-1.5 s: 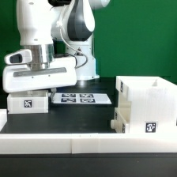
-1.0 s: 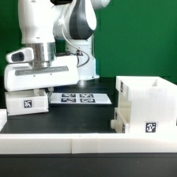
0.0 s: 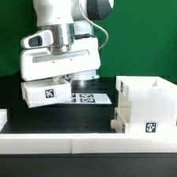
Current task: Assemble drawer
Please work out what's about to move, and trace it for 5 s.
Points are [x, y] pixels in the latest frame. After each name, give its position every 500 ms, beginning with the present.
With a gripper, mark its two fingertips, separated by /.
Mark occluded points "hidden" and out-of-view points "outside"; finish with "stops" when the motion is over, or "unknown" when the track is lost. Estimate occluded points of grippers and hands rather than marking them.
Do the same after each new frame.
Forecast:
white drawer tray with knob: [46, 92] [58, 97] [69, 102] [81, 104] [88, 108] [99, 106] [101, 106] [102, 107] [105, 107] [108, 107] [112, 107]
gripper: [63, 92]/[65, 92] [70, 97]/[71, 97] [73, 99]/[73, 99] [79, 101]/[79, 101] [83, 104]/[83, 104] [89, 104]/[89, 103] [93, 104]/[93, 104] [93, 105]/[93, 104] [94, 104]/[94, 104] [99, 104]/[99, 104] [104, 104]/[103, 103]

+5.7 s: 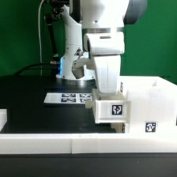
white drawer tray with knob: [115, 106] [115, 106] [114, 106] [114, 106] [115, 106] [117, 106] [120, 106] [123, 106] stops
gripper: [104, 104]/[104, 103] [104, 100]/[101, 92] [96, 88]/[94, 80] [90, 95]/[89, 85] [90, 106]/[88, 94] [84, 112]/[83, 100] [97, 112]/[96, 99] [99, 113]/[97, 101] [98, 113]/[97, 103] [100, 112]/[98, 102] [100, 113]/[98, 104]

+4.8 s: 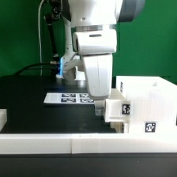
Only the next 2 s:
white drawer tray with knob: [124, 106] [124, 106] [138, 106] [145, 105] [144, 106]
gripper: [100, 113]/[98, 104] [101, 114]/[97, 104] [113, 112]/[108, 103] [120, 114]/[114, 104] [105, 114]/[100, 104]

